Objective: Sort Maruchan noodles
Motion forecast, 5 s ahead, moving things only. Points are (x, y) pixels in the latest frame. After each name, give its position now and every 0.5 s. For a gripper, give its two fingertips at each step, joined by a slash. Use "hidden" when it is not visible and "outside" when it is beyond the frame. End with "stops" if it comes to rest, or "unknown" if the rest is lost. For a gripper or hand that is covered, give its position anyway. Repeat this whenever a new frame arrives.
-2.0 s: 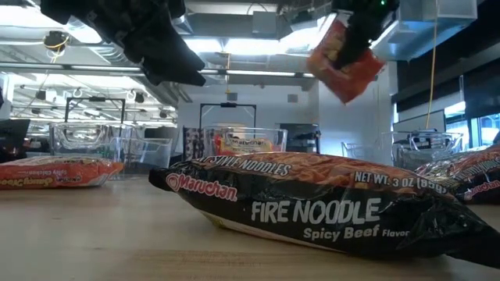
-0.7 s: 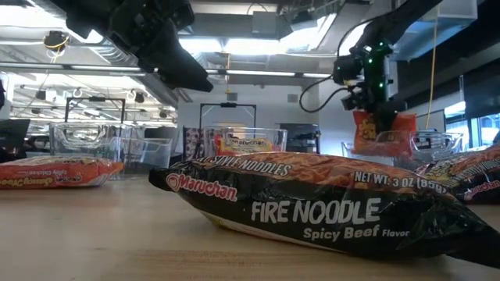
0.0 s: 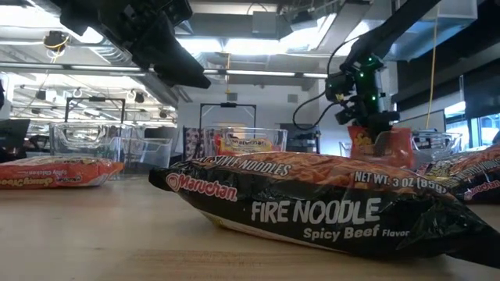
orange Saucy Noods packet: (380, 149) (378, 147) (360, 139) (358, 149) (356, 159) (357, 159) (358, 158) (358, 159) (356, 159) (356, 159) hidden
clear plastic bin: (401, 157) (386, 156) (381, 155) stops
robot's right gripper: (379, 155)/(376, 155) (376, 154)/(372, 155) (356, 145)/(352, 144) (354, 156)/(352, 154) (353, 165)/(350, 164) (354, 159)/(349, 156) (358, 154)/(353, 150) (354, 145)/(351, 141) (353, 145)/(350, 141) (355, 135)/(354, 132) (344, 98)/(345, 98)

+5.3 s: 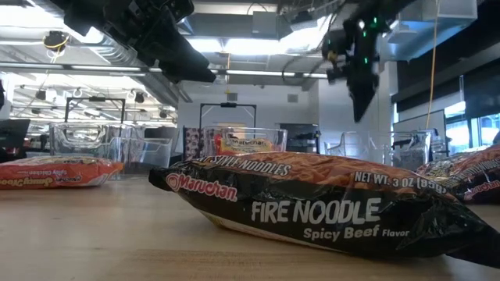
orange Saucy Noods packet: hidden hidden hidden hidden (369, 161) (358, 136) (337, 101) (315, 81) (302, 73) (299, 64) (282, 74)
robot's left gripper: (215, 79)/(208, 67) (215, 79)/(208, 67) (215, 79)/(208, 67) (215, 79)/(208, 67) (215, 79)/(208, 67) (215, 79)/(208, 67) (222, 70)/(219, 59) (236, 56)/(236, 44) (274, 51)/(276, 51) (282, 74)/(287, 77) (275, 85)/(278, 84)
robot's right gripper: (355, 123)/(355, 124) (370, 164)/(366, 161) (368, 175)/(364, 171) (367, 178)/(367, 177) (360, 163)/(360, 163) (353, 128)/(353, 128) (335, 88)/(335, 88) (319, 69)/(319, 69) (305, 63)/(305, 63) (301, 50)/(301, 50) (303, 46)/(298, 55)

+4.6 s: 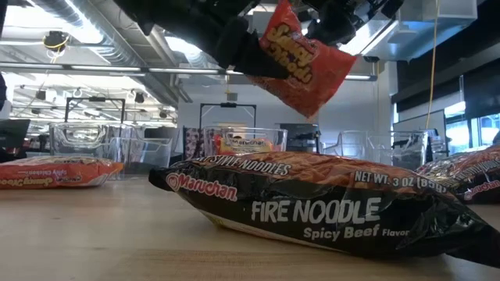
orange Saucy Noods packet: (299, 62) (278, 77) (277, 82) (275, 86) (287, 82) (299, 78) (333, 94) (351, 124) (356, 149) (356, 156) (356, 157)
robot's left gripper: (284, 75)/(288, 76) (270, 90)/(273, 90) (266, 97)/(272, 93) (267, 97)/(273, 92) (267, 96)/(274, 91) (250, 98)/(256, 94) (236, 101)/(240, 98) (236, 100)/(241, 97) (237, 100)/(241, 97) (242, 95)/(247, 91) (244, 94)/(247, 89)
robot's right gripper: (301, 48)/(300, 49) (307, 47)/(302, 58) (291, 54)/(287, 73) (274, 79)/(271, 93) (274, 85)/(272, 89) (292, 78)/(291, 80) (332, 95)/(332, 94) (348, 126)/(349, 126) (352, 152)/(352, 151) (353, 160)/(352, 159) (352, 156)/(352, 154)

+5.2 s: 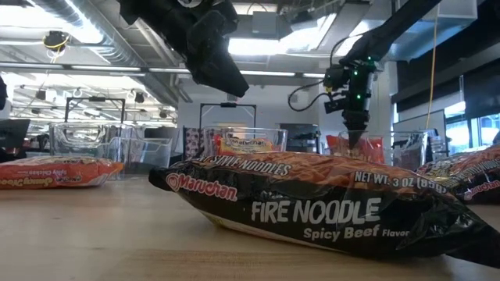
orange Saucy Noods packet: (53, 173) (53, 173) (53, 173) (53, 173) (53, 173) (53, 173) (53, 173) (55, 173) (63, 175) (95, 180) (126, 184)
robot's left gripper: (244, 94)/(247, 89) (245, 100)/(248, 95) (247, 97)/(250, 91) (247, 97)/(250, 91) (249, 95)/(253, 85) (237, 94)/(235, 77) (116, 128)/(113, 116) (61, 135)/(79, 137) (65, 162)/(78, 164) (115, 167)/(87, 166) (157, 86)/(136, 64)
robot's right gripper: (349, 148)/(350, 145) (351, 145)/(352, 140) (349, 149)/(351, 144) (343, 131)/(346, 127) (306, 97)/(307, 99) (294, 83)/(290, 93) (307, 70)/(302, 92) (306, 101)/(301, 117) (308, 108)/(302, 123) (309, 107)/(302, 123) (280, 76)/(280, 101)

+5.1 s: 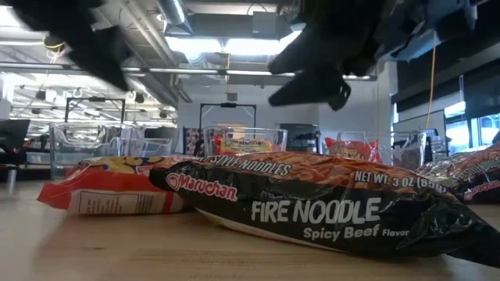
orange Saucy Noods packet: (133, 185) (133, 185) (142, 183) (145, 181) (148, 179) (149, 179) (157, 171) (165, 162) (183, 138) (207, 103) (198, 87)
black Fire Noodle packet: (322, 205) (322, 205) (326, 205) (328, 205) (330, 205) stops
robot's left gripper: (125, 91)/(102, 64) (12, 188)/(15, 164) (90, 195)/(103, 178) (136, 164)/(144, 143) (96, 172)/(111, 139) (108, 185)/(133, 152) (146, 189)/(167, 152) (181, 161)/(194, 129) (189, 145)/(193, 128) (205, 103)/(201, 92) (213, 69)/(207, 59)
robot's right gripper: (268, 76)/(271, 104) (217, 125)/(229, 152) (210, 163)/(222, 185) (216, 170)/(226, 188) (214, 170)/(224, 186) (213, 170)/(223, 184) (215, 174)/(224, 187) (212, 174)/(223, 185) (289, 137)/(285, 153) (256, 31)/(255, 75) (246, 54)/(249, 101)

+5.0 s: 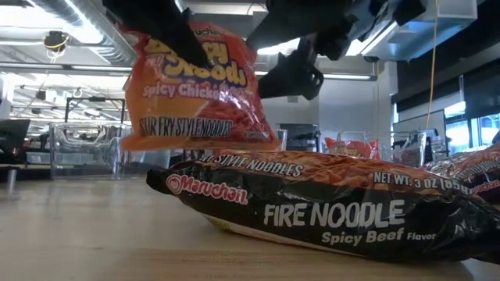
orange Saucy Noods packet: (198, 87) (205, 80) (213, 72) (230, 72) (271, 64) (265, 29) (246, 19) (232, 11) (222, 15) (219, 21) (219, 25)
robot's left gripper: (213, 69)/(207, 59) (212, 57)/(205, 45) (225, 49)/(221, 37) (231, 48)/(228, 28) (182, 24)/outside (195, 36)/(192, 0) (221, 44)/outside (238, 32)/(241, 3) (226, 29)/(226, 5) (221, 49)/(221, 30) (221, 51)/(221, 32)
robot's right gripper: (246, 54)/(249, 101) (261, 59)/(257, 98) (231, 56)/(225, 99) (229, 79)/(227, 91) (287, 63)/(283, 73) (269, 21)/(266, 35) outside/(245, 15) outside/(236, 5) (314, 31)/(299, 72) outside outside

